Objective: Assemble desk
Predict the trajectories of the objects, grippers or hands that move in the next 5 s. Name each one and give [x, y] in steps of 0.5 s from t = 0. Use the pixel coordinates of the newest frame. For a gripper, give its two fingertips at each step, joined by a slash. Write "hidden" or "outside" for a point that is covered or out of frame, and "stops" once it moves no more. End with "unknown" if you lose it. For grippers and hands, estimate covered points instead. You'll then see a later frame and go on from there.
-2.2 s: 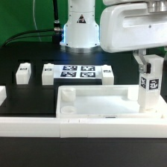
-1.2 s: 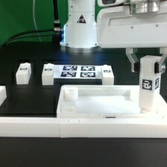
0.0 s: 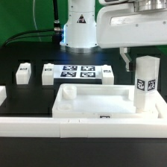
white desk top: [106, 104] [106, 104] [106, 104] [106, 104] [106, 104] [106, 104] [107, 103] [108, 103] [108, 103] [109, 104] [110, 105]
white desk leg: [146, 84] [146, 84] [146, 84] [146, 84] [146, 84] [147, 84] [150, 84] [152, 84] [151, 85] [152, 86] [153, 86]
gripper: [135, 71]/outside [132, 73]/[164, 70] [133, 73]/[162, 69] [134, 73]/[161, 66] [134, 75]/[161, 69] [141, 73]/[154, 71] [144, 72]/[160, 73] [149, 71]/[163, 74] [151, 71]/[163, 76] [151, 72]/[157, 77] [150, 70]/[161, 79]

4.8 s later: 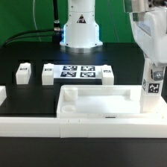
gripper: [152, 72]/[157, 78] [149, 70]/outside [141, 73]/outside [140, 73]/outside [139, 75]/outside [138, 74]/outside [147, 75]/[163, 74] [146, 74]/[162, 75] [145, 73]/[160, 77] [145, 74]/[155, 78] [151, 74]/[153, 78]

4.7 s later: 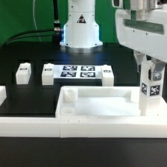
white desk top: [109, 106] [109, 106] [109, 106] [109, 106] [109, 106] [109, 106] [110, 106] [110, 106] [110, 105] [109, 103] [103, 98]
gripper: [146, 74]/[154, 78] [156, 74]/[154, 79] [157, 74]/[155, 79] [152, 71]/[162, 82] [143, 69]/outside [141, 71]/outside [146, 73]/outside [148, 73]/[162, 76] [153, 73]/[161, 78] [157, 73]/[158, 78] [160, 73]/[158, 77]

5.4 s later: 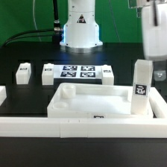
white desk top: [101, 104] [101, 104] [101, 104] [100, 104] [96, 105] [92, 105] stops
white desk leg: [142, 88] [141, 88] [141, 88] [140, 88] [137, 88] [134, 88] stops
gripper: [160, 70]/[162, 77] [159, 65]/outside [149, 63]/outside [144, 59]/outside [135, 62]/outside [128, 60]/[162, 60] [131, 49]/[164, 48] [117, 53]/[149, 52] [103, 62]/[132, 62] [96, 68]/[122, 69] [94, 67]/[120, 68]

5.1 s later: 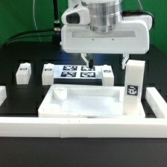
white desk leg: [108, 75] [108, 75] [108, 75] [108, 75] [108, 75] [108, 75] [108, 75] [108, 75] [104, 75] [100, 73] [100, 68]
gripper: [93, 67]/[119, 67] [90, 66]/[115, 68] [87, 67]/[111, 69] [91, 68]/[116, 69] [92, 72]/[116, 72] [95, 74]/[118, 75] [94, 76]/[117, 77] [93, 78]/[116, 79] [99, 79]/[109, 79] [96, 78]/[106, 78] [93, 70]/[104, 69]

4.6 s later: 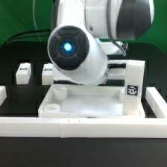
white desk leg: [100, 72] [100, 67] [101, 62] [98, 59] [84, 60] [69, 62] [63, 64] [53, 69] [46, 72] [48, 75] [48, 78]
gripper: [94, 75]/[104, 75] [92, 71]/[103, 70] [91, 60]/[104, 58] [93, 59]/[106, 58] [81, 49]/[96, 47] [57, 46]/[71, 45] [53, 50]/[67, 49] [42, 53]/[57, 53] [39, 53]/[54, 54] [42, 56]/[56, 57] [41, 60]/[55, 61]

